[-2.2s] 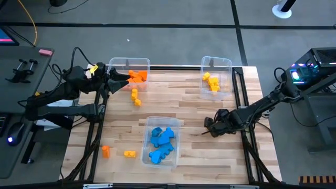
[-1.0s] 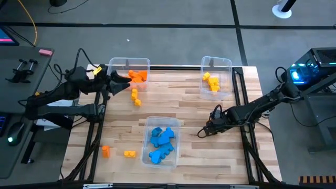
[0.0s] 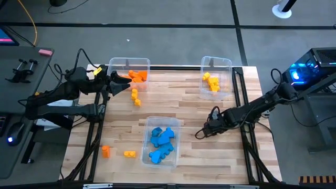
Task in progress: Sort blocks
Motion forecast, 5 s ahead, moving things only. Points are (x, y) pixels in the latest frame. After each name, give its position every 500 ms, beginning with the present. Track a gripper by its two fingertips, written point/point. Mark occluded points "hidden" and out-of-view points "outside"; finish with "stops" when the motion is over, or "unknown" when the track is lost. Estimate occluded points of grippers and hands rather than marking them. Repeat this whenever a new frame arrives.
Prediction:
yellow block: hidden (223, 129) (223, 129) (223, 129) (223, 129) (223, 129) (223, 129) (222, 128) (220, 118) (216, 95) (212, 78)
robot's left gripper: (132, 80)/(131, 85) (132, 81)/(131, 85) (133, 83)/(131, 87) (133, 86)/(131, 90) (135, 89)/(133, 94) (135, 92)/(133, 96) (136, 91)/(134, 96) (136, 91)/(134, 96) (136, 91)/(134, 96) (136, 91)/(134, 96) (135, 99)/(132, 103)
robot's right gripper: (212, 133)/(215, 131) (212, 121)/(213, 121) (216, 130)/(221, 127) (218, 129)/(225, 124) (216, 128)/(221, 122) (219, 131)/(224, 125) (218, 129)/(222, 124) (218, 129)/(221, 126) (218, 126)/(220, 124) (209, 90)/(211, 89) (211, 70)/(218, 68)

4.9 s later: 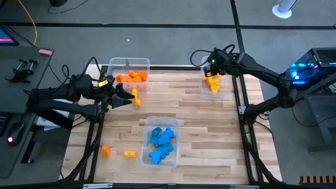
yellow block: (138, 102) (138, 102) hidden hidden hidden hidden hidden (152, 100) (175, 88) (203, 78) (208, 78)
robot's left gripper: (135, 97)/(132, 102) (140, 111)/(141, 116) (133, 100)/(137, 105) (132, 102)/(138, 105) (135, 102)/(142, 103) (138, 102)/(145, 103) (141, 103)/(146, 104) (149, 102)/(152, 104) (173, 89)/(175, 91) (208, 76)/(211, 79) (202, 74)/(206, 81)
robot's right gripper: (213, 69)/(219, 68) (200, 80)/(208, 78) (196, 95)/(204, 92) (197, 98)/(205, 94) (197, 98)/(206, 94) (197, 98)/(206, 94) (197, 98)/(205, 95) (198, 101)/(206, 96) (202, 86)/(209, 83) (202, 77)/(209, 75) (201, 77)/(209, 74)

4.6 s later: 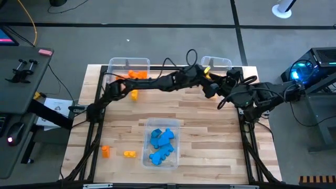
yellow block: (130, 154) (130, 154) (130, 154) (130, 154) (131, 154) hidden (127, 121) (135, 106) (139, 104) (141, 105) (142, 105)
robot's left gripper: (211, 74)/(215, 78) (195, 74)/(198, 82) (157, 108)/(157, 119) (130, 146)/(126, 156) (131, 150)/(129, 159) (131, 149)/(130, 158) (123, 120)/(124, 124) (130, 115)/(131, 120) (139, 101)/(141, 108) (142, 98)/(139, 106) (143, 95)/(140, 104)
robot's right gripper: (202, 76)/(209, 74) (201, 77)/(208, 74) (200, 85)/(208, 80) (201, 87)/(209, 83) (201, 90)/(208, 85) (201, 91)/(209, 85) (201, 91)/(208, 86) (201, 91)/(208, 86) (199, 92)/(206, 88) (192, 97)/(200, 93) (191, 96)/(199, 92)

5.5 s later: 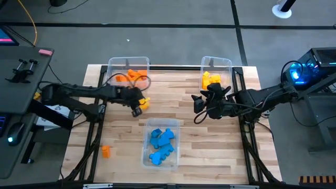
yellow block: (143, 104) (142, 104) (142, 104) (141, 105) (140, 105) (141, 106) (141, 106) (142, 106) (151, 101) (182, 80) (205, 72)
robot's left gripper: (140, 103)/(140, 104) (140, 103)/(140, 103) (140, 104)/(140, 104) (140, 107)/(140, 107) (141, 113)/(141, 113) (138, 102)/(138, 105) (141, 101)/(138, 109) (142, 103)/(139, 110) (147, 97)/(147, 100) (182, 73)/(183, 76) (208, 75)/(209, 77)
robot's right gripper: (192, 96)/(200, 92) (192, 96)/(200, 93) (192, 97)/(200, 93) (192, 97)/(200, 93) (192, 97)/(200, 93) (192, 97)/(200, 93) (191, 97)/(199, 93) (191, 98)/(199, 95) (191, 98)/(199, 95) (192, 86)/(200, 83) (191, 80)/(200, 77)

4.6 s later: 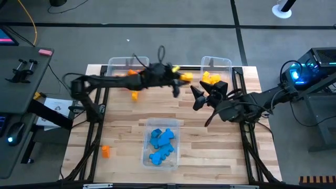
yellow block: (186, 77) (208, 71) (210, 75) (211, 78) (213, 83) stops
yellow block: (134, 94) (134, 94) (134, 94) (134, 94) (134, 94) (134, 94) (135, 94) (127, 100) (113, 109) hidden (113, 109)
robot's left gripper: (187, 76)/(188, 79) (210, 72)/(212, 75) (210, 56)/(214, 66) (175, 71)/(178, 81) (134, 90)/(142, 94) (129, 95)/(137, 98) (129, 97)/(137, 99) (133, 103)/(133, 103) (131, 104)/(131, 104) (119, 112)/(124, 116) (114, 104)/(123, 108)
robot's right gripper: (192, 86)/(200, 82) (191, 80)/(199, 76) (191, 78)/(198, 72) (201, 70)/(209, 63) (201, 65)/(209, 61) (201, 60)/(210, 56) (201, 61)/(209, 57) (201, 62)/(209, 58) (201, 63)/(209, 59) (199, 65)/(207, 61) (197, 67)/(205, 62)

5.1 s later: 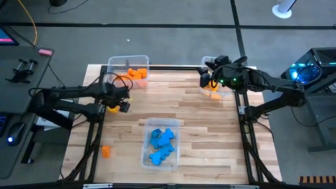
robot's left gripper: (113, 105)/(123, 109) (119, 107)/(120, 108) (117, 105)/(117, 105) (116, 106)/(116, 106) (124, 107)/(124, 107) (113, 103)/(113, 103) (112, 100)/(116, 101) (113, 104)/(119, 105) (113, 102)/(118, 103) (113, 103)/(118, 104) (115, 103)/(117, 104)

